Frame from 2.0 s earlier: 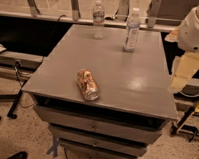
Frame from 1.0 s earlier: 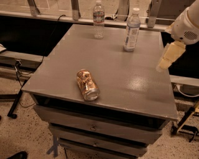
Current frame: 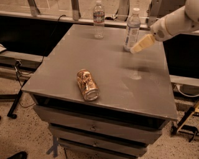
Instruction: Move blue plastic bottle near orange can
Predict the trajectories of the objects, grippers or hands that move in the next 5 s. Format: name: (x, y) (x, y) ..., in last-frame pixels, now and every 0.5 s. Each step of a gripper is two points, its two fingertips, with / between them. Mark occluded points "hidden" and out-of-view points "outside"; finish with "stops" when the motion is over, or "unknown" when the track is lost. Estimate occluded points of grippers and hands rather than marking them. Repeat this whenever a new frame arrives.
blue-labelled plastic bottle: (132, 31) (131, 31) (130, 30) (133, 27) (136, 23) (135, 27) (131, 38) (125, 47) (118, 54) (113, 59) (107, 61)
robot gripper: (132, 52)/(150, 26) (123, 46)/(138, 26) (121, 37)/(130, 29) (124, 33)/(133, 25) (127, 29)/(136, 20) (125, 33)/(135, 23) (122, 43)/(131, 34) (115, 52)/(125, 42) (109, 59)/(118, 48) (103, 64)/(113, 53) (97, 68)/(107, 56)

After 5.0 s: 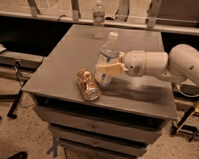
blue-labelled plastic bottle: (107, 61) (106, 61) (103, 57) (97, 55) (98, 56) (99, 56) (99, 55) stops
orange can: (88, 85) (87, 85) (85, 86) (85, 85) (85, 85) (83, 86) (85, 85) (86, 85) (86, 85) stops
robot gripper: (97, 68)/(107, 56) (97, 74)/(108, 55) (100, 81)/(112, 52) (100, 80)/(112, 51) (101, 79)/(113, 49) (103, 74)/(116, 44) (109, 64)/(122, 33) (112, 57)/(124, 25) (114, 55)/(126, 23) (114, 56)/(126, 25) (112, 59)/(123, 32)

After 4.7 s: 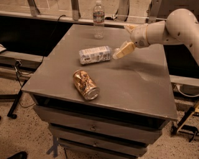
blue-labelled plastic bottle: (98, 55) (98, 55) (97, 53) (96, 52) (98, 53) (101, 54) (103, 57) (105, 61) (107, 63) (108, 65) (109, 67)
robot gripper: (114, 57)/(125, 27) (112, 60)/(121, 34) (110, 60)/(116, 45) (111, 60)/(113, 53) (114, 59)/(116, 52) (117, 59)/(120, 51) (120, 61)/(123, 54) (123, 66)/(125, 58) (123, 70)/(125, 60) (123, 73)/(127, 56) (124, 71)/(131, 43)

